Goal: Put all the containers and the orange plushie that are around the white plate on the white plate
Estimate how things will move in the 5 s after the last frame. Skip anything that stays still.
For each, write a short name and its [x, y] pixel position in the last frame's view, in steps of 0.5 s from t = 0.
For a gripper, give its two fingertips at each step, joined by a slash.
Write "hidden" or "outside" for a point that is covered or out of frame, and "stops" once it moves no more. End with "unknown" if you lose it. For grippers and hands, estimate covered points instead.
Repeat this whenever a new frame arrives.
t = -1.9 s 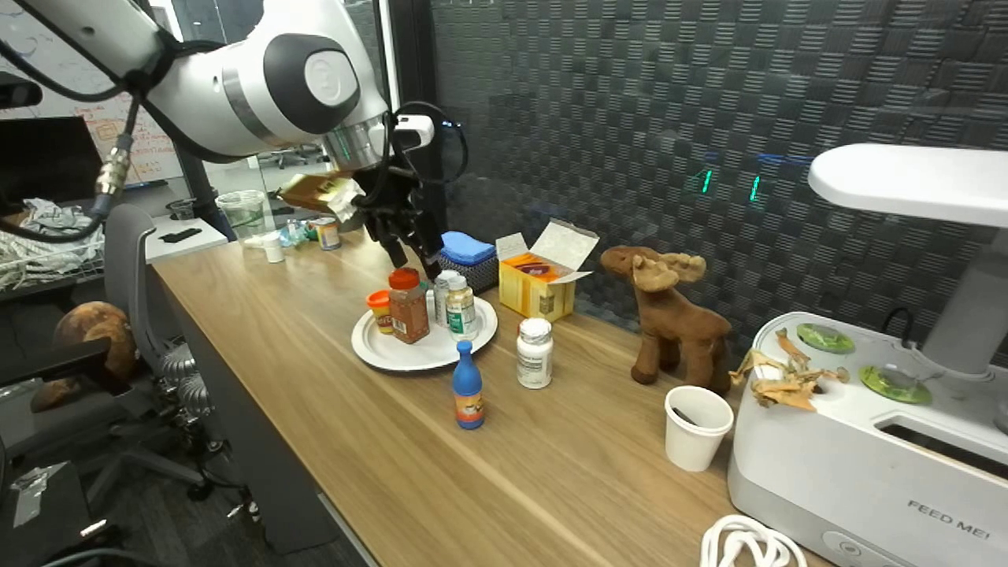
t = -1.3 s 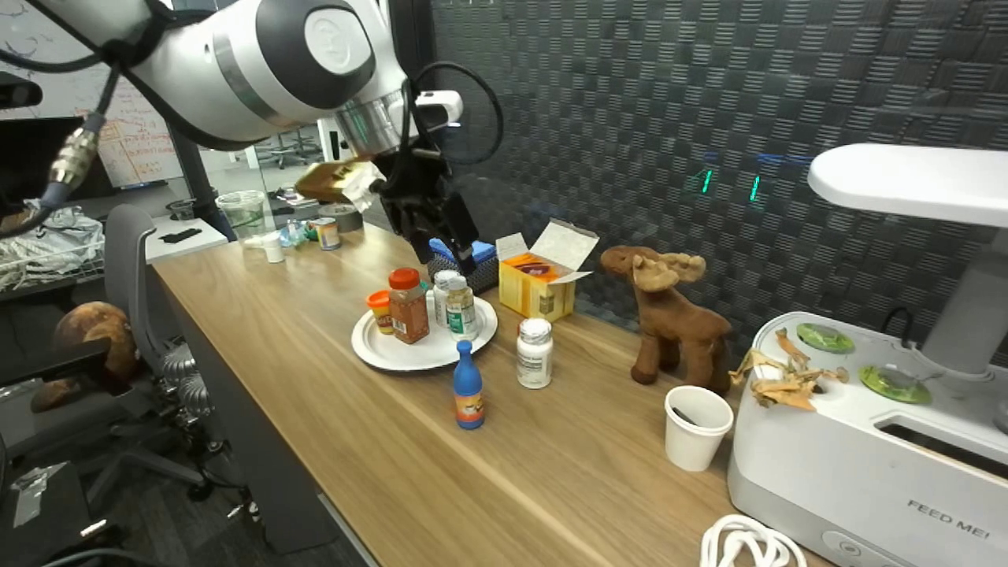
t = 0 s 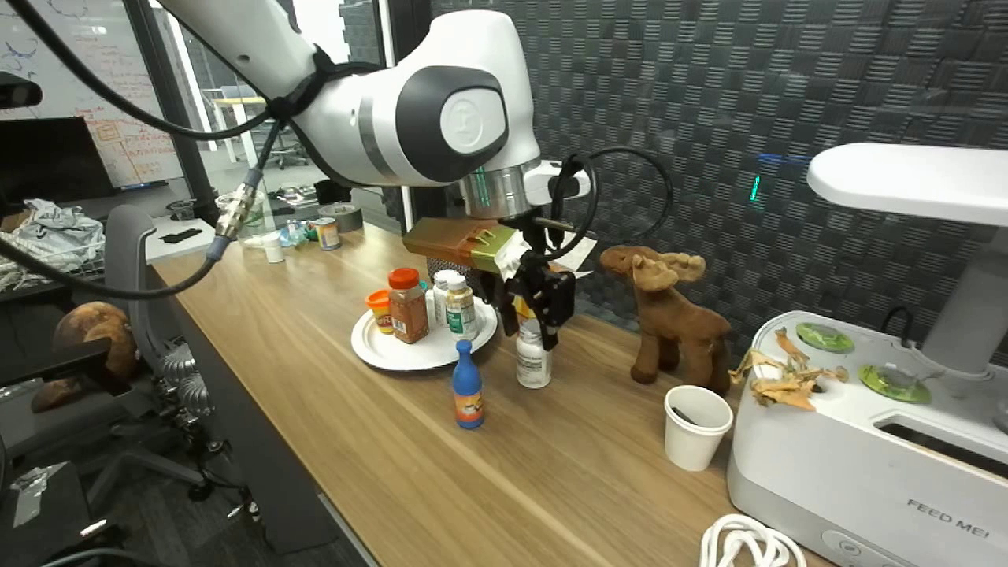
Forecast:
white pill bottle: [534, 354] [528, 350] [485, 334] [417, 313] [376, 315] [372, 325] [383, 327] stops
gripper: [551, 347]/[512, 334] [543, 340]/[517, 334] [493, 319]/[471, 316] [423, 295]/[407, 291] [365, 304]/[349, 295] [374, 317]/[358, 306] [386, 318]/[368, 307] [391, 322]/[373, 312] [394, 322]/[373, 312] [410, 294]/[376, 275] [457, 276]/[435, 247]

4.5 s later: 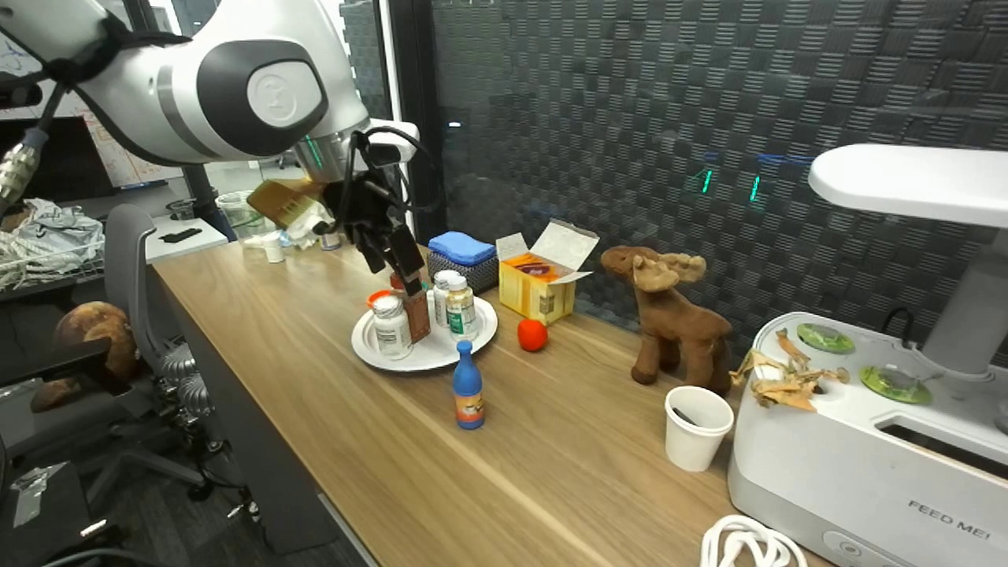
round orange plushie: [532, 334] [532, 334] [532, 334] [532, 334] [532, 334] [532, 334] [532, 334] [534, 333] [538, 330] [537, 306] [493, 297]
gripper: [412, 292]/[378, 272] [462, 275]/[440, 245] [498, 267]/[481, 235] [495, 277]/[479, 244] [506, 314]/[486, 280] [527, 324]/[503, 292] [535, 340]/[508, 310] [539, 346]/[514, 318] [540, 343]/[526, 326] [551, 318]/[536, 302] [492, 309]/[480, 291]

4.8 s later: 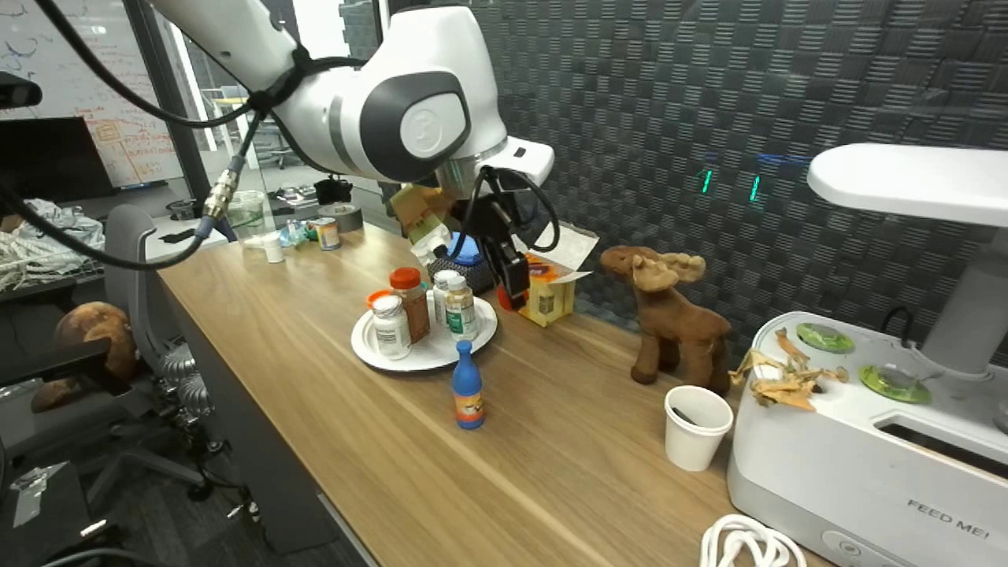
round orange plushie: [512, 294] [466, 301] [443, 304] [419, 317] [417, 345] stops
gripper: [519, 306]/[506, 289] [469, 313]/[458, 294] [445, 315]/[436, 295] [420, 328]/[411, 307] [423, 326]/[403, 290] [460, 300]/[436, 265] [506, 276]/[478, 241] [472, 311]/[449, 275] [479, 354]/[455, 313] [478, 370]/[456, 327] [474, 365]/[462, 339]

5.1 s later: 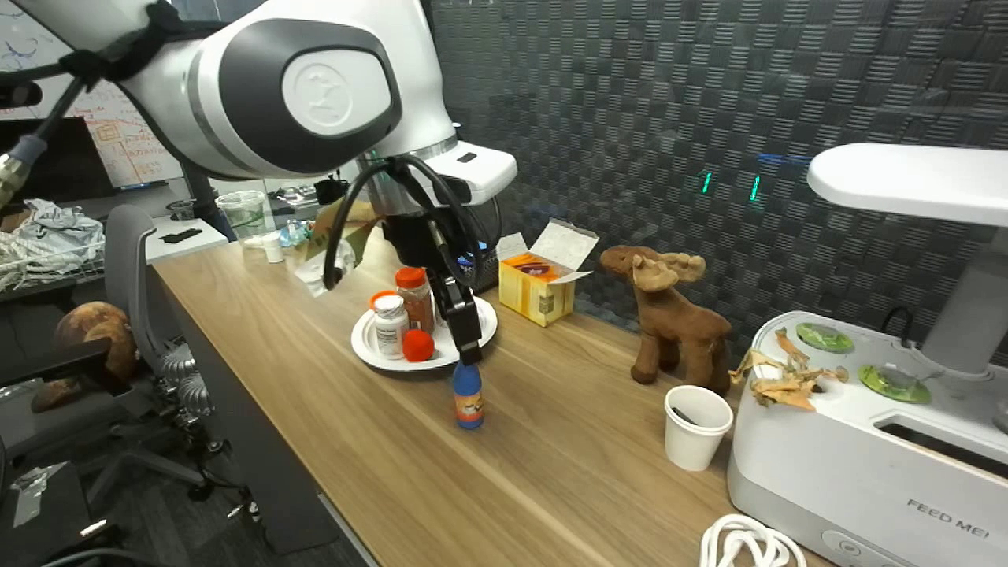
blue bottle with orange label: [468, 389] [466, 383] [484, 313] [456, 304] [443, 305] [437, 312] [430, 321] stops
gripper: [473, 362]/[464, 343] [467, 352]/[464, 343] [486, 282]/[481, 275] [453, 278]/[448, 271] [448, 274]/[443, 268] [441, 287]/[434, 281] [432, 297]/[424, 291] [431, 299]/[424, 293] [431, 298]/[423, 292] [439, 301]/[413, 283] [455, 265]/[419, 244]

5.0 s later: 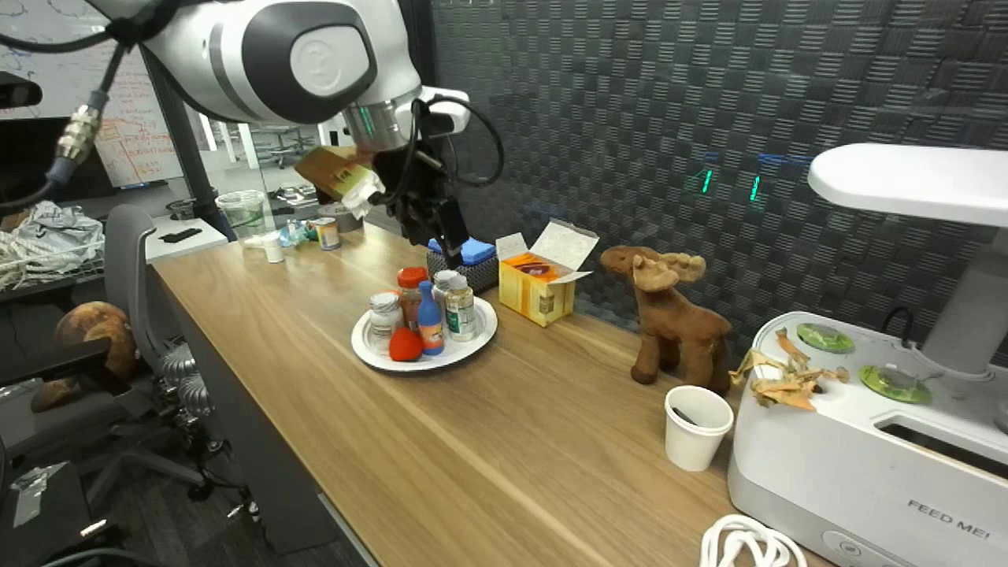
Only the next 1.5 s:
gripper: [455, 265]/[419, 244] [465, 143]/[425, 131] [389, 61]/[350, 63] [247, 14]/[215, 12]

